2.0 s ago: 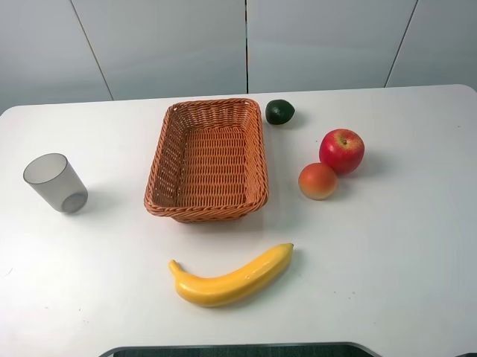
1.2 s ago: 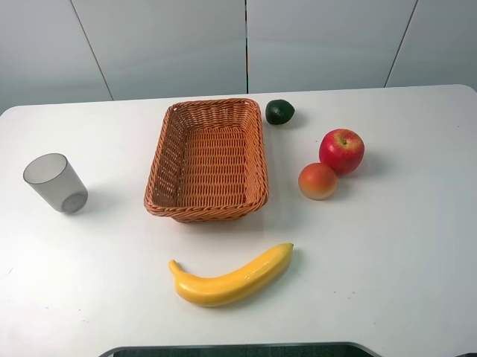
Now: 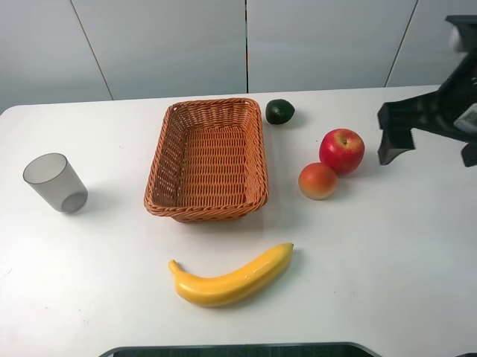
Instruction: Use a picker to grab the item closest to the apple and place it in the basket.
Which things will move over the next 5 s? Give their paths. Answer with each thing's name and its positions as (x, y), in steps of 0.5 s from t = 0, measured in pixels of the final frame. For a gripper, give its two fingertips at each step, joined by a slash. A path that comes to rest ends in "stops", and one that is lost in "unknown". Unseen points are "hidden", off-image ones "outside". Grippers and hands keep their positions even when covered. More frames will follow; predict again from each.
black robot gripper: (383, 164)/(467, 166) (329, 162)/(399, 177) (295, 164)/(356, 185) (291, 168)/(348, 190) (287, 172)/(339, 195) (287, 178)/(338, 200) (288, 181)/(337, 202) (288, 181)/(336, 202) (294, 183)/(334, 200) (300, 186)/(331, 199) (301, 182)/(334, 194)

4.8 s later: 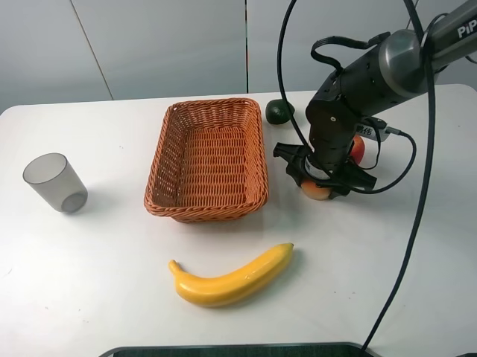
round orange-brown bun: (317, 182) (322, 169) (314, 153) (272, 142) (215, 138) (212, 148) (201, 136) (206, 126) (208, 125) (200, 123) (205, 123)
black robot gripper: (300, 186)/(331, 199) (302, 176)/(337, 186) (291, 164)/(332, 164) (250, 155)/(291, 148) (195, 152)/(233, 141) (195, 162)/(228, 149) (192, 167)/(235, 148) (202, 147)/(258, 132) (305, 116)/(372, 115) outside outside

